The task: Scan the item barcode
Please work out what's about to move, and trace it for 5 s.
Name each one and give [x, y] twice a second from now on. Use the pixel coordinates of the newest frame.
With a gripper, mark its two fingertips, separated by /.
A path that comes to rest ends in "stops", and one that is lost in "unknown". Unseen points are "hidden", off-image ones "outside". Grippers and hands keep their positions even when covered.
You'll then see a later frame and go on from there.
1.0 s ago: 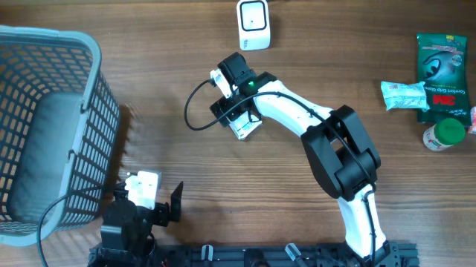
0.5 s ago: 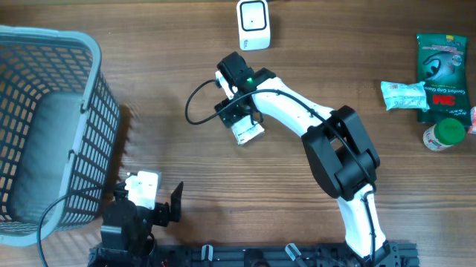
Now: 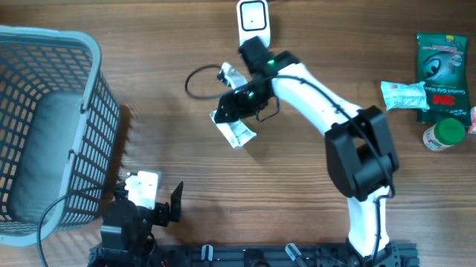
small white packet: [234, 129] [232, 122] [247, 98] [258, 31] [277, 3] [316, 18] [376, 50] [436, 81] [460, 93] stops
robot's right gripper: [218, 122]/[229, 118] [215, 115]/[218, 118] [232, 81]/[242, 77] outside [233, 1]/outside outside [457, 82]/outside outside [412, 222]/outside [422, 203]/outside [364, 142]/[411, 135]

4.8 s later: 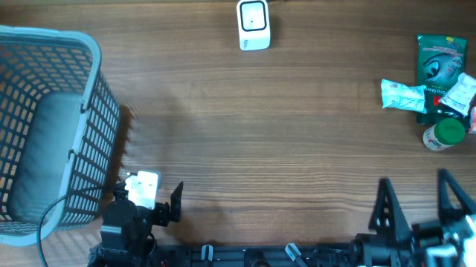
robot's left gripper: [143, 176]/[181, 184] [143, 176]/[181, 184] [143, 176]/[181, 184] [143, 176]/[181, 184] [143, 176]/[181, 184] [140, 162]/[180, 170] [133, 139]/[174, 145] stops
robot's right gripper: [385, 174]/[441, 166] [349, 134]/[389, 129] [338, 138]/[374, 135] [338, 138]/[374, 135] [341, 137]/[382, 134] stops

